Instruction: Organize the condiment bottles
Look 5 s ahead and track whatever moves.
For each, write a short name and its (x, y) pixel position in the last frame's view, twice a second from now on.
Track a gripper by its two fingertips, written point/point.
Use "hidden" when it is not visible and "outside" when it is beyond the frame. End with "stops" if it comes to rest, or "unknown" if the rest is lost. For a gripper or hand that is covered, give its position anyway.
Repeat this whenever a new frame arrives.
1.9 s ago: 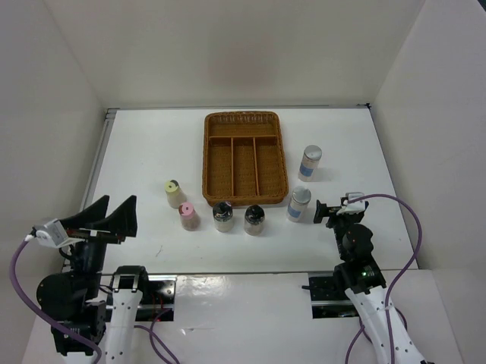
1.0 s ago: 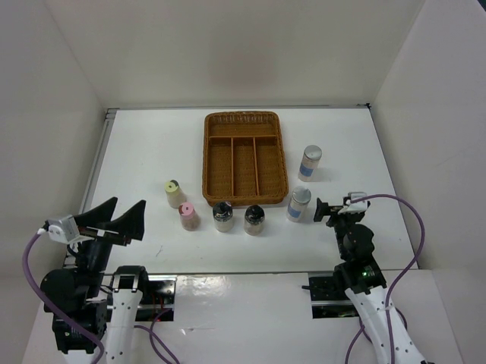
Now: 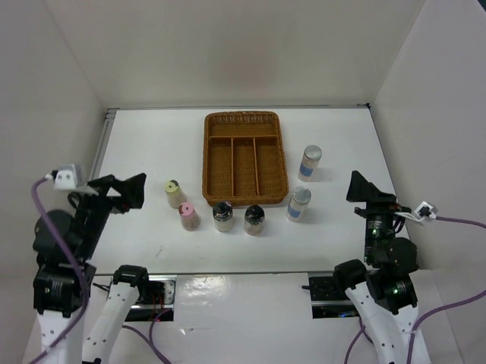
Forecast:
yellow-capped spice bottle: (175, 193) (175, 193) (175, 193) (175, 193) (175, 193) (175, 193) (173, 190) (178, 164) (202, 145) (214, 140) (218, 143)
robot's left gripper: (114, 173)/(144, 171) (137, 159)/(165, 154) (150, 176)/(176, 171) (155, 183)/(181, 181) (156, 187)/(181, 186) (158, 188)/(180, 187) (163, 189)/(178, 189) (163, 146)/(179, 145) (199, 134)/(214, 135) (207, 135)/(220, 137) (211, 139)/(224, 142)
robot's right gripper: (356, 169)/(369, 181) (334, 118)/(360, 131) (328, 126)/(355, 135) (328, 131)/(354, 139) (326, 134)/(352, 142) (327, 135)/(353, 143) (327, 135)/(353, 143) (325, 136)/(351, 144) (322, 141)/(347, 148) (318, 143)/(343, 149) (316, 145)/(341, 151)

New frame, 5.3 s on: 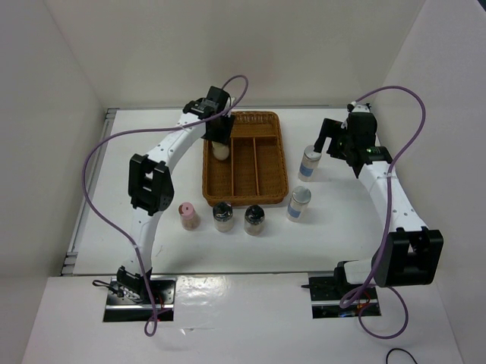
pink-capped spice bottle: (188, 216) (188, 216) (188, 216) (188, 216) (188, 216) (188, 216) (188, 201) (193, 159) (207, 150) (215, 154) (219, 157)
robot's left gripper: (213, 141)/(226, 144) (207, 136)/(228, 143) (177, 152)/(204, 157) (170, 202)/(197, 204) (174, 206)/(200, 208) (175, 208)/(198, 209) (176, 209)/(191, 209) (182, 151)/(198, 151) (201, 147)/(215, 149) (207, 150)/(221, 152) (212, 156)/(226, 158)
robot's right gripper: (316, 145)/(340, 151) (316, 145)/(340, 151) (316, 144)/(340, 150) (314, 148)/(338, 155) (314, 148)/(339, 155) (314, 147)/(339, 155) (314, 146)/(339, 153) (313, 146)/(337, 153) (313, 147)/(337, 154) (311, 147)/(334, 153) (306, 148)/(330, 154)

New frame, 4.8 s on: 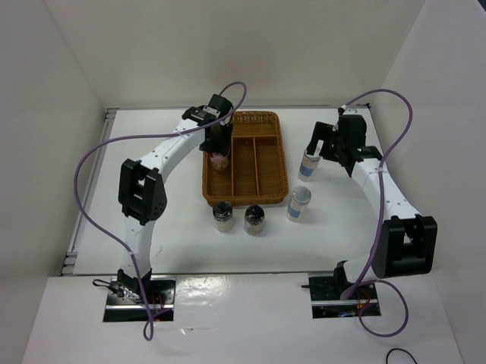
blue-label silver-capped bottle: (310, 163) (310, 163) (310, 163) (310, 163) (310, 163) (310, 159) (285, 136) (257, 128) (252, 133) (246, 141) (243, 145)
robot's left gripper: (211, 153)/(224, 155) (210, 155)/(228, 158) (208, 142)/(233, 146) (194, 139)/(222, 143) (187, 148)/(214, 151) (185, 147)/(213, 150) (167, 158)/(194, 157) (156, 167)/(183, 164) stops
robot's right gripper: (308, 148)/(332, 154) (305, 148)/(329, 153) (302, 152)/(326, 156) (301, 153)/(324, 157) (302, 157)/(321, 160) (304, 155)/(320, 157) (289, 118)/(307, 119) (250, 125)/(267, 123) (244, 129)/(260, 126) (238, 129)/(254, 125) (236, 138)/(251, 134)

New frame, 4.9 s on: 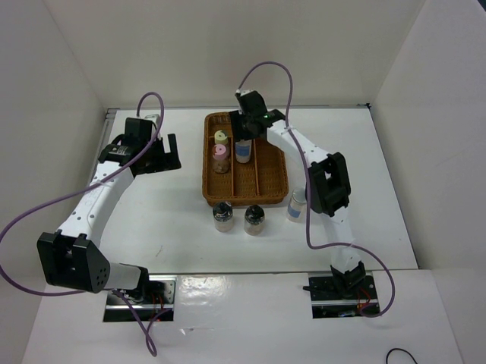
blue-label silver-capped bottle: (298, 204) (298, 204) (298, 204) (298, 204) (298, 204) (298, 204) (298, 204) (297, 204) (294, 176) (269, 153) (251, 151)
robot's right gripper: (235, 138)/(251, 134) (235, 136)/(250, 133) (235, 148)/(255, 144) (239, 128)/(264, 126) (277, 158)/(304, 160) (284, 186)/(310, 191) (285, 194)/(310, 201) (289, 201)/(306, 206) (288, 178)/(307, 183) (261, 147)/(279, 147) (243, 151)/(260, 149)

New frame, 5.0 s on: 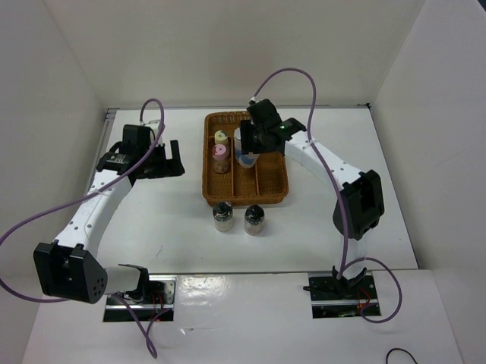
blue-label silver-capped bottle: (251, 151) (247, 160) stops
black-capped jar of tan spice: (254, 220) (254, 220) (254, 220) (254, 220) (254, 220) (254, 220) (254, 220) (254, 220) (254, 219) (254, 211) (280, 183)
robot's right gripper: (243, 151)/(260, 149) (240, 161)/(256, 158) (237, 161)/(255, 159) (236, 157)/(260, 153) (253, 159)/(280, 156) (247, 203)/(267, 198) (248, 211)/(264, 206) (251, 209)/(261, 207) (252, 209)/(259, 207) (255, 204)/(262, 203) (281, 169)/(289, 169)

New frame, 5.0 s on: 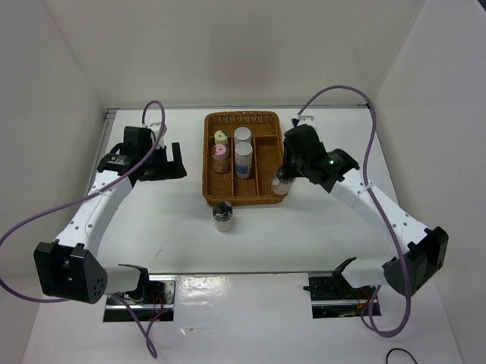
black-capped jar of tan spice: (283, 180) (277, 147) (271, 143) (269, 149) stops
robot's right gripper: (284, 167)/(292, 167) (277, 135)/(284, 135) (270, 129)/(277, 128) (267, 136)/(274, 135) (263, 134)/(284, 134) (242, 159)/(264, 152) (216, 214)/(231, 203) (216, 214)/(230, 205) (217, 209)/(228, 202) (218, 207)/(224, 203) (220, 206)/(223, 204)

